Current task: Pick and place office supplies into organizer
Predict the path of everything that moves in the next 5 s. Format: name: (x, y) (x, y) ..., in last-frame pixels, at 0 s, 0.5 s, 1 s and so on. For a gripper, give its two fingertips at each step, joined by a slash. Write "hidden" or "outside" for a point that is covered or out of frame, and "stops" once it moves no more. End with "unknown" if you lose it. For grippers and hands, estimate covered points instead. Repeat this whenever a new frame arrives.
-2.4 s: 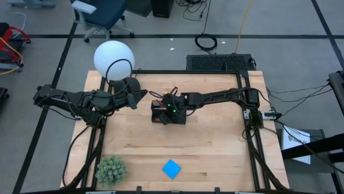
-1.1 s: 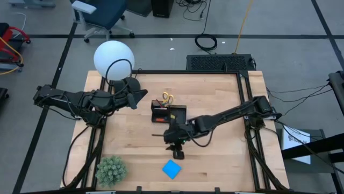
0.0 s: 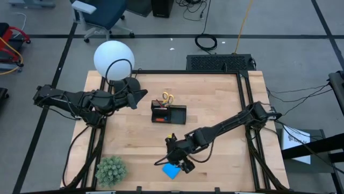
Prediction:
robot's right gripper: (176, 167)/(168, 154) (180, 166)/(170, 154) (177, 169)/(167, 157) (175, 169)/(165, 157) (179, 172)/(168, 160) (180, 175)/(169, 164) (177, 177)/(166, 166) (174, 172)/(164, 161) (177, 171)/(167, 160) (176, 172)/(167, 163) (173, 170)/(169, 165)

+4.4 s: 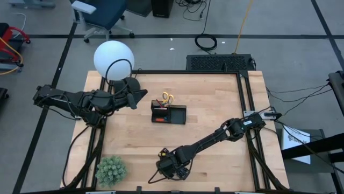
blue sticky note pad: hidden hidden hidden hidden (170, 154) (171, 142) (172, 130) (173, 121) hidden hidden hidden
robot's right gripper: (176, 172)/(166, 162) (174, 170)/(169, 165) (172, 167)/(171, 167) (171, 167)/(171, 167) (170, 158)/(170, 158) (166, 145)/(166, 145) (170, 131)/(170, 131) (174, 121)/(174, 121) (174, 113)/(174, 113) stops

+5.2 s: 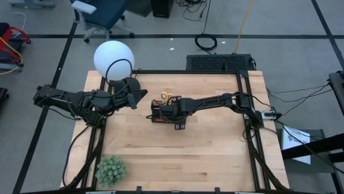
robot's left gripper: (147, 90)/(148, 91) (147, 90)/(148, 91) (147, 90)/(148, 91) (147, 90)/(148, 91) (147, 90)/(148, 91) (146, 90)/(148, 90) (148, 91)/(149, 91) (150, 98)/(150, 98) (149, 99)/(149, 101) (159, 93)/(159, 95) (135, 84)/(136, 87)
robot's right gripper: (176, 113)/(176, 113) (176, 112)/(176, 112) (177, 115)/(177, 111) (179, 118)/(178, 114) (175, 114)/(175, 110) (171, 117)/(172, 113) (163, 127)/(164, 123) (165, 127)/(166, 123) (170, 124)/(171, 120) (181, 104)/(181, 100) (200, 95)/(200, 92)

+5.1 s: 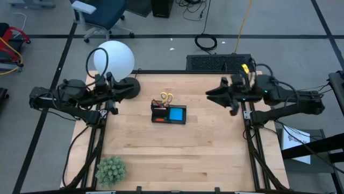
robot's left gripper: (134, 84)/(134, 87) (129, 89)/(129, 92) (118, 88)/(118, 91) (117, 90)/(117, 93) (118, 100)/(117, 103) (121, 107)/(120, 110) (122, 107)/(121, 110) (133, 115)/(132, 118) (134, 118)/(134, 121) stops
robot's right gripper: (206, 95)/(205, 92) (240, 92)/(237, 89) (252, 95)/(249, 91) (255, 96)/(252, 92) (254, 95)/(251, 91) (248, 96)/(245, 93) (228, 103)/(227, 100) (216, 112)/(216, 108) stops

